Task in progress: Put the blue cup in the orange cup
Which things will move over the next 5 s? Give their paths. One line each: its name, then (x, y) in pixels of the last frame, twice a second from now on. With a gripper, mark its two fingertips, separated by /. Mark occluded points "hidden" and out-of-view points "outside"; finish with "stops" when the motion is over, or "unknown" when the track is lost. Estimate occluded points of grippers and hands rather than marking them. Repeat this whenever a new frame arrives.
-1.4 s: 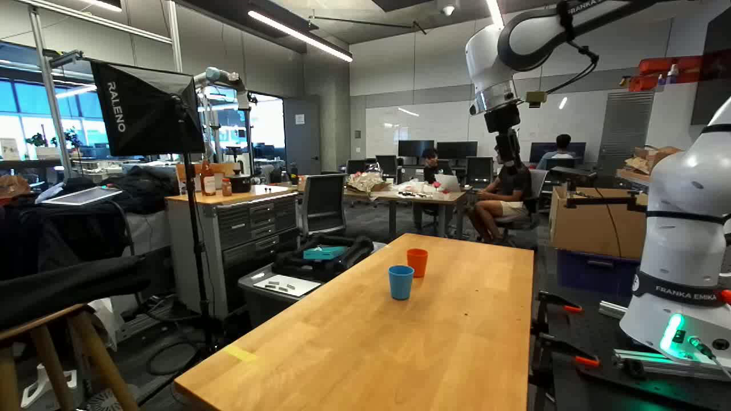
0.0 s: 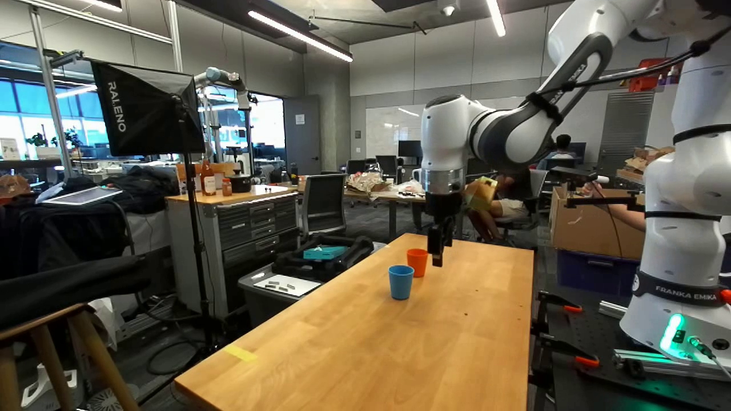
blue cup: (401, 282) (401, 282) (401, 282) (401, 282) (400, 282) (399, 282) (397, 265) (398, 239) (405, 224) (415, 227) (419, 235)
gripper: (447, 246)/(438, 265) (408, 257)/(394, 275) (392, 268)/(377, 287) (393, 270)/(378, 289) (395, 282)/(386, 294) (391, 288)/(390, 289) (396, 279)/(395, 280) (392, 245)/(391, 246) (400, 230)/(399, 231) (410, 233)/(409, 235) (416, 243)/(415, 244)

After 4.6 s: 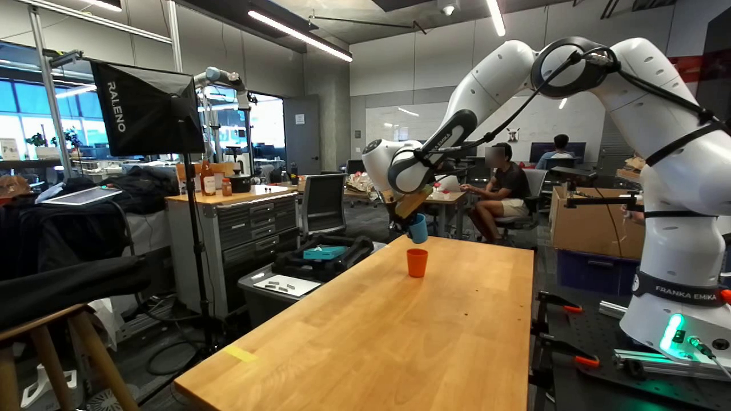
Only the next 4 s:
blue cup: (417, 228) (420, 237) (418, 242) (416, 245) (414, 252) (414, 255) stops
gripper: (412, 235)/(411, 237) (416, 245)/(415, 246) (414, 251)/(413, 252) (412, 252)/(410, 254) (408, 263)/(407, 264) (409, 256)/(407, 257) (408, 249)/(405, 251) (409, 245)/(401, 251) (409, 236)/(391, 247)

